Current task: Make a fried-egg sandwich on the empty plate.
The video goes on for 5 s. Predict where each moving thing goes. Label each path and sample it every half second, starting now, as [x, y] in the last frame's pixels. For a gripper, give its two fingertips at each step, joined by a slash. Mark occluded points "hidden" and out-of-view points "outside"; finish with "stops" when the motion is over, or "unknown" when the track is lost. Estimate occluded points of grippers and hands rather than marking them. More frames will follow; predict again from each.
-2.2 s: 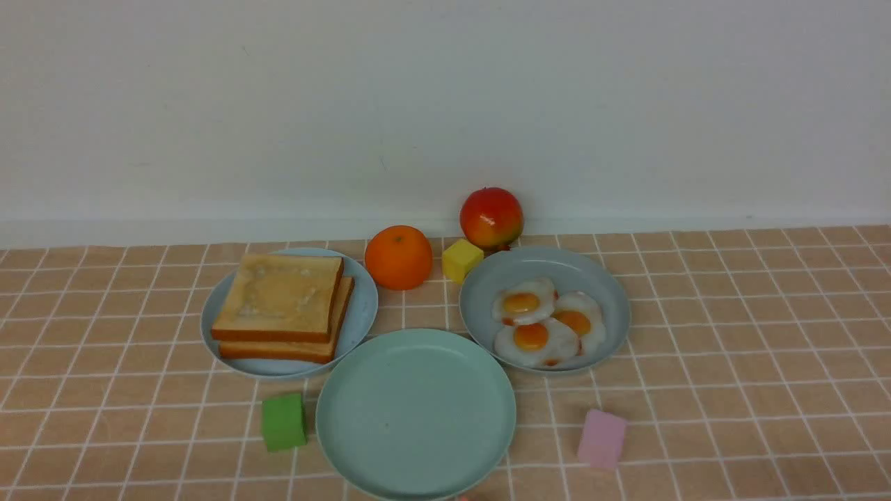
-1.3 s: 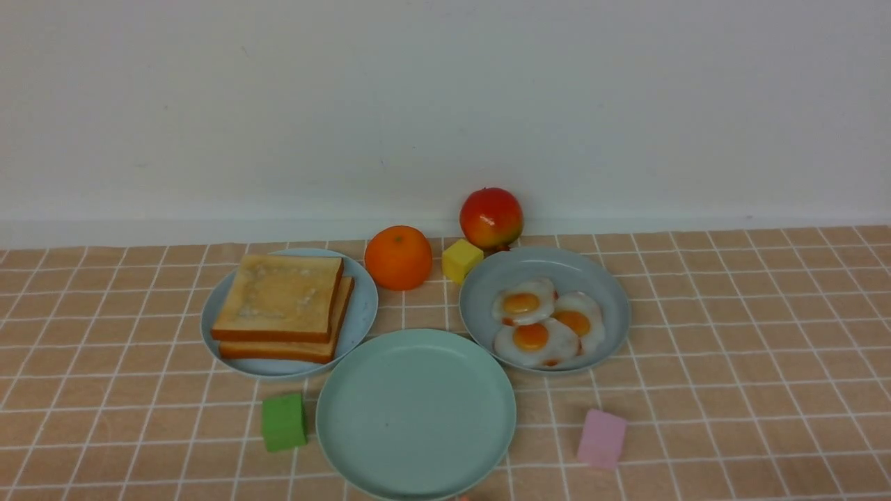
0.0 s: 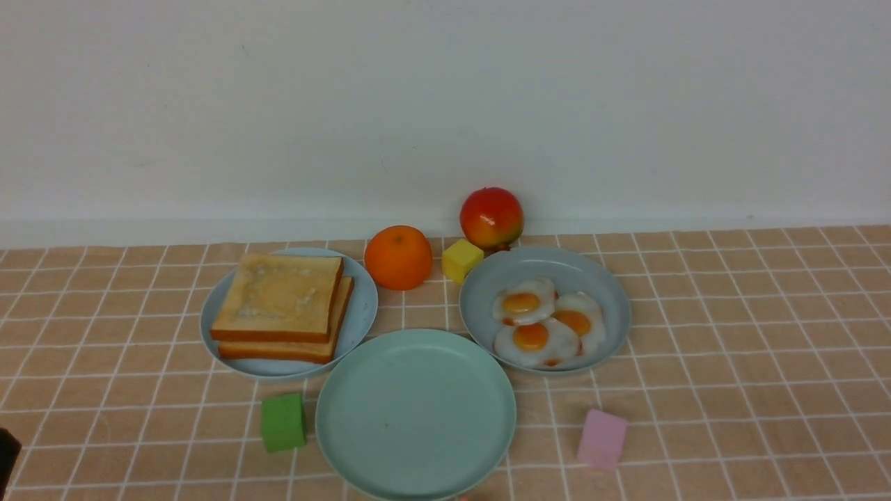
toast slice with pale specks: [278, 298] [278, 298] [278, 298] [278, 298] [278, 298] [283, 295] [292, 268] [336, 230] [401, 367] [414, 402] [414, 410]
robot's left gripper: outside outside [91, 312]/[124, 299] [175, 283]/[204, 273] [196, 306]/[221, 295] [231, 324]/[253, 312] [232, 280]/[240, 277] [270, 242]/[279, 237] [346, 396]/[354, 393] [354, 426]/[365, 421] [322, 374]/[369, 360]
robot's right gripper: outside outside [812, 266]/[842, 272] [619, 428]/[643, 416] [613, 436]/[636, 423] [613, 449]/[637, 436] [615, 464]/[638, 451] [616, 450]/[639, 438] [612, 433]/[636, 424] [611, 424]/[633, 416] [600, 384]/[632, 377]

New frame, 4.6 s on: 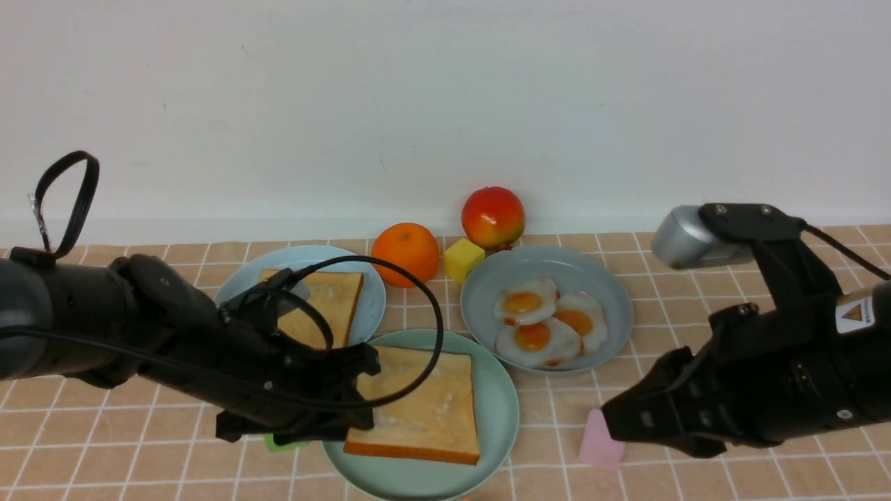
fried egg: [525, 302] [525, 302] [525, 302] [525, 302] [525, 302] [523, 302] [526, 299] [474, 328] [393, 375] [396, 386] [400, 397]
robot's left gripper: [351, 428]/[369, 420] [311, 337]/[358, 328] [305, 335]/[305, 335] [303, 335]/[303, 335] [304, 335]/[304, 335] [303, 336]/[303, 336] [302, 338]/[302, 338] [211, 366]/[212, 366] [186, 367]/[187, 367] [185, 367]/[187, 367] [230, 323]/[232, 323]
robot's right gripper: [609, 421]/[631, 414] [602, 347]/[644, 341] [547, 289]/[591, 315] [542, 261]/[576, 279] [536, 281]/[567, 303] [528, 285]/[555, 310] [543, 299]/[550, 305] [536, 245]/[543, 250] [403, 365]/[412, 367] [417, 357]/[448, 360] [535, 263]/[566, 248]

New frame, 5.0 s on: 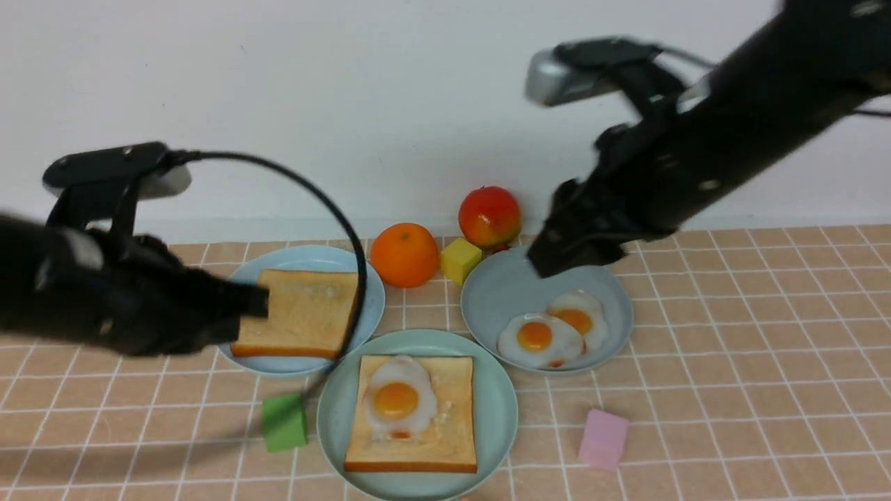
golden toast slice: [299, 313] [299, 313] [302, 312] [285, 229] [331, 280] [394, 368] [419, 404] stops
robot's left gripper: [230, 323]/[232, 323] [224, 292]/[241, 287] [249, 323]/[279, 317] [228, 239]/[237, 237] [328, 347]/[338, 344] [359, 409]/[372, 405] [359, 389]/[380, 382] [314, 326]/[360, 316] [327, 330]/[327, 330] outside outside
robot's right gripper: [535, 263]/[566, 248] [668, 364]/[668, 364] [691, 416]/[691, 416] [692, 422]/[693, 421] [691, 419]/[693, 417] [693, 426]/[696, 424] [694, 442]/[698, 438] [720, 439]/[727, 434] [760, 375]/[770, 375] outside outside

